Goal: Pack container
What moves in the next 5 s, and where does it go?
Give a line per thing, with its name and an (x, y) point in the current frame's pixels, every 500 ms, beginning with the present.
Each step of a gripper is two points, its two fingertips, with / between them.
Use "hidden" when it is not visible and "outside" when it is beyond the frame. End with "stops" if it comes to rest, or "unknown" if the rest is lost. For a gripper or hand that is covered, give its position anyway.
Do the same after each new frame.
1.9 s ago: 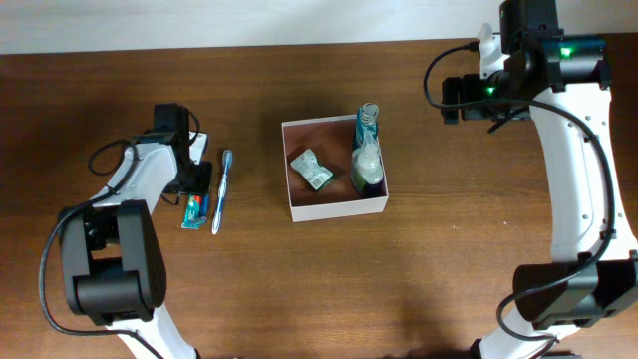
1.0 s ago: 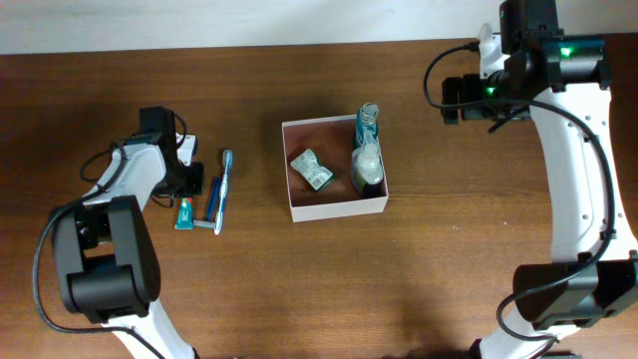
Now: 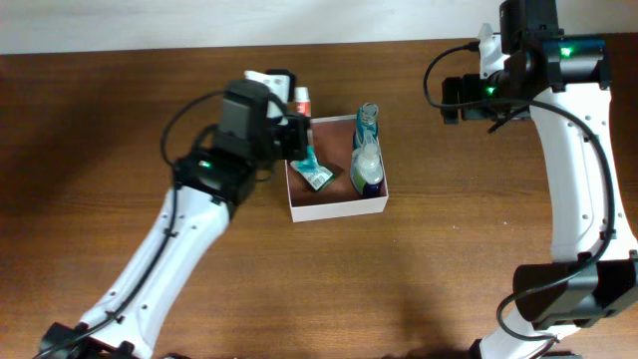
toothpaste tube: (304, 129) (308, 144) (313, 160) (314, 172) (310, 177) (305, 178) (300, 180) stops
robot's left gripper: (305, 120)/(308, 120) (334, 144)/(338, 144) (313, 145)/(317, 145) (307, 156)/(311, 156) (305, 162)/(312, 161) (301, 164)/(313, 163) (221, 153)/(236, 150) (210, 164)/(232, 163) (211, 180)/(231, 180) (220, 182)/(237, 183) (224, 183)/(239, 184)

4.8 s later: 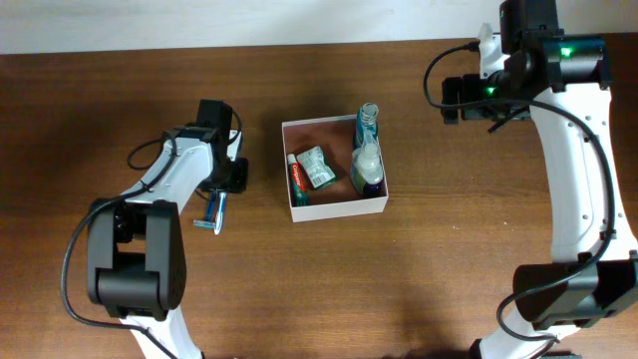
blue and white toothbrush: (223, 191) (227, 190) (231, 188) (234, 186) (287, 152) (316, 155) (317, 163) (313, 166) stops
robot's left gripper: (223, 185)/(239, 185) (225, 186)/(240, 187) (233, 187)/(233, 187) (236, 183)/(238, 183) (281, 140)/(283, 140) (320, 144)/(322, 144) (317, 152)/(320, 152) (314, 157)/(316, 157) (311, 153)/(313, 153) (310, 155)/(312, 155) (308, 163)/(311, 163)

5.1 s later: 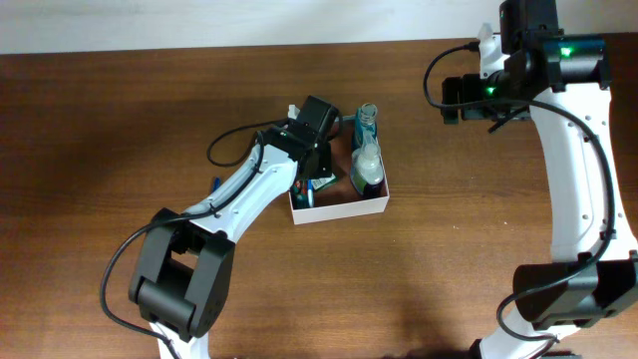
toothpaste tube: (297, 182) (297, 182) hidden hidden hidden hidden hidden (294, 170) stops
robot's left gripper: (307, 163)/(312, 163) (308, 158)/(316, 158) (299, 196)/(299, 196) (318, 215)/(318, 215) (306, 220)/(306, 220) (292, 201)/(292, 201) (262, 193)/(262, 193) (200, 180)/(200, 180) (196, 165)/(197, 165) (195, 178)/(216, 179) (195, 188)/(222, 190)

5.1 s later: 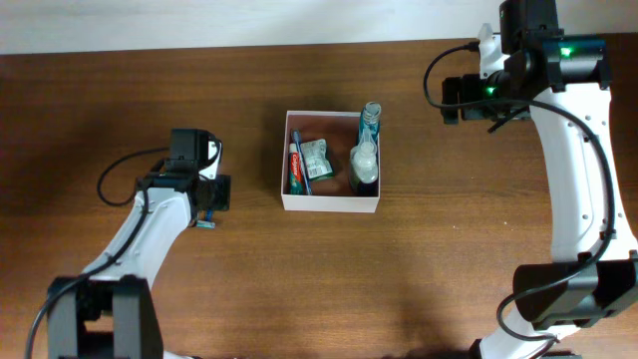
blue razor: (210, 203) (210, 203) (210, 203) (212, 204) (213, 204) (218, 181) (250, 153) hidden hidden hidden (312, 171)
robot's left gripper: (196, 191)/(223, 193) (204, 199)/(227, 200) (206, 201)/(228, 202) (210, 203)/(223, 204) (212, 205)/(217, 205) (211, 207)/(215, 207) (246, 148)/(250, 148) (309, 145)/(313, 145) (312, 150)/(316, 151) (308, 163)/(312, 163) (308, 162)/(312, 162)

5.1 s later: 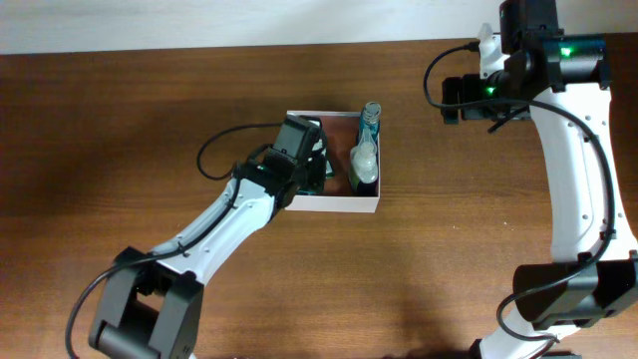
robot's left gripper: (308, 163)/(311, 164) (312, 169)/(315, 170) (317, 172)/(321, 172) (310, 168)/(313, 168) (304, 171)/(309, 171) (300, 171)/(315, 171) (243, 140)/(266, 136) (176, 154)/(223, 136) stops
robot's right gripper: (443, 111)/(496, 109) (443, 111)/(496, 109) (443, 111)/(496, 109) (443, 111)/(496, 109) (443, 111)/(496, 109) (443, 111)/(496, 109) (443, 111)/(496, 109) (443, 111)/(496, 109) (443, 111)/(496, 109) (439, 111)/(492, 107) (477, 150)/(552, 130)

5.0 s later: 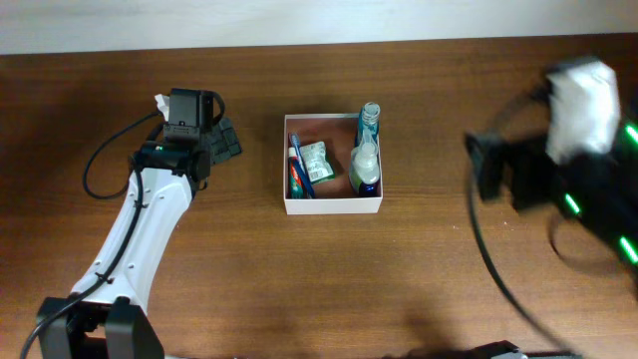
robot's left gripper: (176, 154)/(223, 136) (176, 154)/(223, 136) (175, 154)/(223, 136) (175, 154)/(223, 136) (175, 154)/(223, 136) (175, 154)/(223, 136) (175, 154)/(223, 136) (175, 154)/(223, 136) (175, 154)/(223, 136) (163, 192)/(212, 171) (156, 239)/(203, 218)
robot's right gripper: (470, 141)/(543, 122) (493, 251)/(566, 227) (446, 207)/(505, 189) (450, 205)/(508, 192) (441, 213)/(495, 201) (430, 224)/(481, 209) stops

